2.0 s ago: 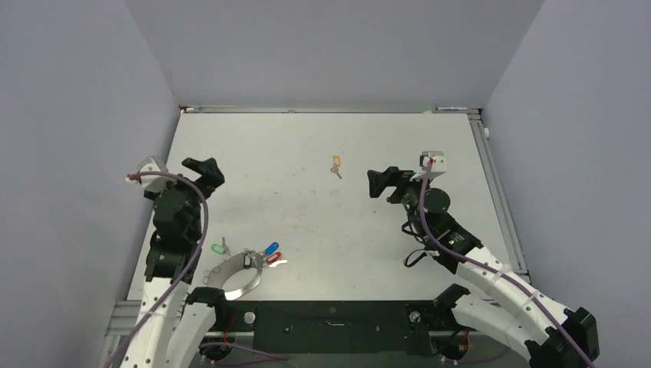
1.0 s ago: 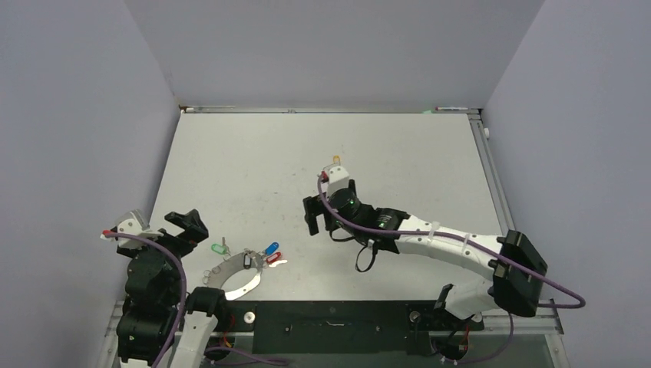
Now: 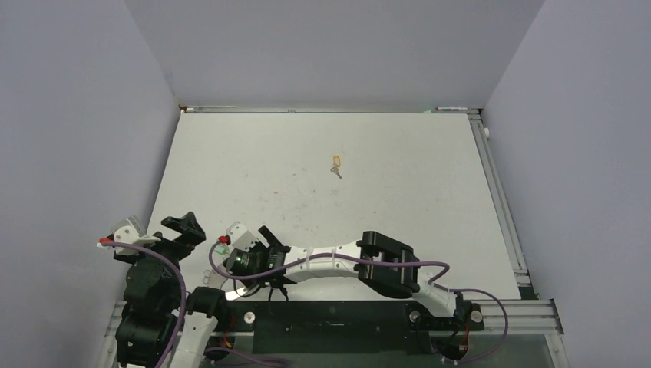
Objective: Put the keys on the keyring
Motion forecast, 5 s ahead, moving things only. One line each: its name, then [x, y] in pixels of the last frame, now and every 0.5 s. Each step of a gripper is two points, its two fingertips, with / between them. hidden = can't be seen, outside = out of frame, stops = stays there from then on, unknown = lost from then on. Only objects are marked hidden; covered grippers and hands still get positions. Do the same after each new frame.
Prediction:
large metal keyring plate: [234, 275] [235, 275] [267, 265] [312, 258] [326, 256] [340, 253] stops
key with green tag: [221, 247] [219, 247] [239, 253] [280, 249] [293, 247] [307, 245] [307, 245] stops
robot's left gripper: [157, 232]/[189, 212] [157, 232]/[189, 212] [156, 232]/[189, 212] [157, 232]/[189, 212] [164, 229]/[197, 211] [173, 225]/[207, 211] stops
robot's right gripper: [249, 271]/[273, 247] [256, 266]/[280, 245] [289, 253]/[313, 234] [339, 243]/[364, 226] [352, 222]/[381, 211] [327, 222]/[345, 217] [330, 222]/[341, 220] [335, 223]/[343, 221] [337, 225]/[343, 224] [335, 224]/[338, 223] [340, 222]/[343, 221]

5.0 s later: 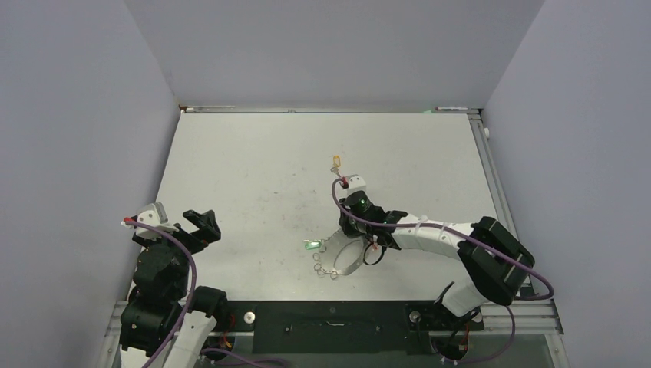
large metal keyring plate: [342, 253] [344, 246] [348, 237] [342, 226] [330, 239] [326, 255] [327, 251] [321, 252] [315, 244] [317, 244] [321, 241]
key with green tag: [312, 244] hidden hidden hidden hidden hidden hidden hidden hidden hidden [325, 267]
key with blue tag: hidden hidden [356, 205] hidden hidden hidden [347, 216] [337, 215] [327, 210] hidden hidden
key with red tag: [372, 245] hidden [346, 226] [335, 198] [364, 244] [366, 257] [364, 256] hidden [312, 228] [308, 212] [303, 217]
robot's left gripper: [177, 223]/[211, 210] [182, 221]/[216, 210] [221, 204]/[249, 206] [257, 196]/[273, 213] [275, 195]/[282, 212] [291, 206]/[294, 225] [288, 212]/[294, 235] [301, 226]/[300, 252] [313, 237]/[311, 257] [317, 240]/[317, 256] [310, 232]/[316, 250]
robot's right gripper: [341, 222]/[343, 221] [343, 216]/[345, 215] [346, 214]/[348, 213] [345, 211]/[347, 208] [337, 213]/[338, 210] [328, 229]/[329, 225] [323, 231]/[324, 227] [321, 229]/[321, 224] [316, 228]/[316, 223] [316, 225]/[316, 221] [316, 220]/[317, 216]

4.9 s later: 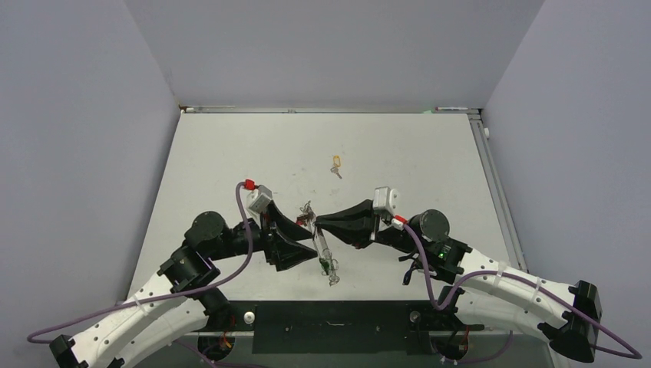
large metal keyring plate: [320, 244] [324, 222] [325, 207] [320, 204] [320, 208] [309, 232] [299, 248] stops
key with blue tag: hidden hidden [337, 175] hidden hidden [327, 222] [326, 262] [315, 259] hidden [314, 265] [305, 259]
key with red tag: [302, 220] [312, 196] hidden hidden hidden hidden hidden hidden [299, 256] [310, 268] hidden
robot's left gripper: [312, 234]/[317, 251] [286, 216]/[302, 240] [292, 209]/[312, 230] [307, 211]/[321, 230] [313, 215]/[317, 220] [308, 220]/[312, 225] stops
robot's right gripper: [316, 221]/[317, 217] [320, 199]/[322, 196] [324, 181]/[327, 179] [325, 177]/[328, 175] [329, 177]/[331, 175] [330, 184]/[343, 173] [323, 209]/[336, 193] [326, 247]/[335, 226] [309, 251]/[315, 237] [303, 239]/[309, 228] [302, 234]/[309, 225]

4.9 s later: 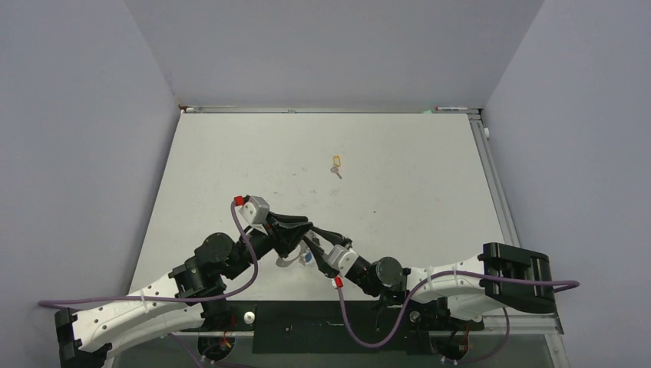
large metal keyring plate: [295, 247] [295, 246] [295, 247] [295, 244] [298, 243] [304, 244] [308, 246] [308, 245] [309, 248] [299, 245] [296, 247]
key with blue tag: [305, 259] [308, 259] [312, 261] [314, 256] [322, 263] [331, 266] hidden [329, 264] [339, 264] [328, 267] [317, 272]
key with red tag: hidden [306, 262] [308, 265] hidden [315, 264] [324, 265] hidden [322, 269] [328, 261] hidden [303, 262]
robot's right gripper: [302, 235]/[308, 226] [304, 231]/[308, 226] [304, 228]/[306, 225] [307, 228]/[310, 224] [311, 229]/[313, 226] [317, 228]/[319, 225] [320, 229]/[322, 225] [322, 229]/[324, 225] [321, 223]/[323, 220] [326, 219]/[338, 202] [301, 236]/[306, 219]

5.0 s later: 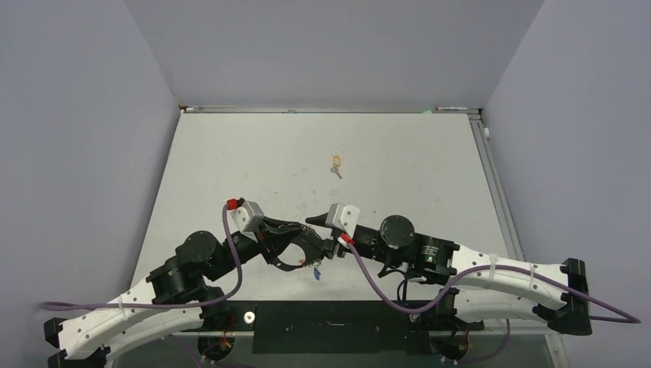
key with blue tag: [316, 272] [314, 267] [314, 266] [312, 262] [312, 262] [310, 261] [309, 260] [309, 260] [307, 260] hidden hidden
robot's right gripper: [300, 235]/[305, 220] [298, 230]/[303, 220] [304, 223]/[309, 216] [306, 228]/[317, 210] [306, 225]/[313, 210] [305, 221]/[311, 212] [306, 219]/[309, 215] [305, 218]/[308, 214] [309, 225]/[310, 221] [309, 234]/[310, 230] [313, 244]/[314, 240]

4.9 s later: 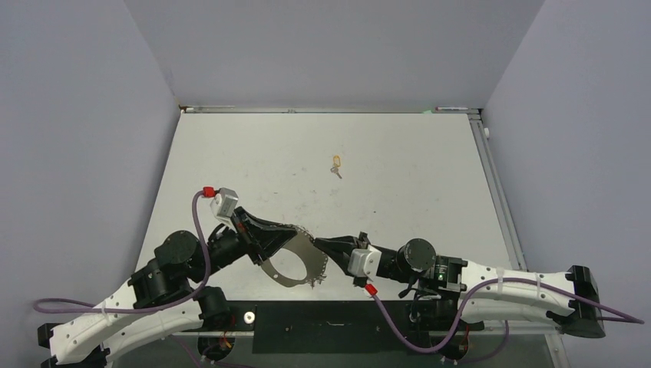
large metal keyring plate: [293, 256] [291, 249] [290, 244] [289, 244] [288, 246] [287, 247] [289, 252] [292, 256] [293, 246] [293, 258] [295, 272]
key with blue tag: hidden hidden [314, 267] [313, 267] [311, 270] [308, 273] [312, 276] [318, 279] hidden hidden [322, 293]
robot's left gripper: [294, 227]/[296, 229] [288, 217]/[290, 219] [296, 217]/[298, 219] [296, 217]/[299, 220] [297, 220]/[300, 222] [298, 223]/[300, 226] [296, 222]/[299, 224] [297, 226]/[299, 228] [289, 216]/[291, 218] [291, 237]/[293, 241] [292, 259]/[292, 265]
robot's right gripper: [314, 243]/[315, 239] [312, 239]/[318, 221] [306, 228]/[312, 216] [300, 225]/[304, 215] [300, 225]/[303, 218] [301, 227]/[302, 222] [303, 225]/[304, 222] [305, 234]/[307, 230] [309, 234]/[312, 230] [314, 268]/[327, 230] [305, 297]/[309, 257]

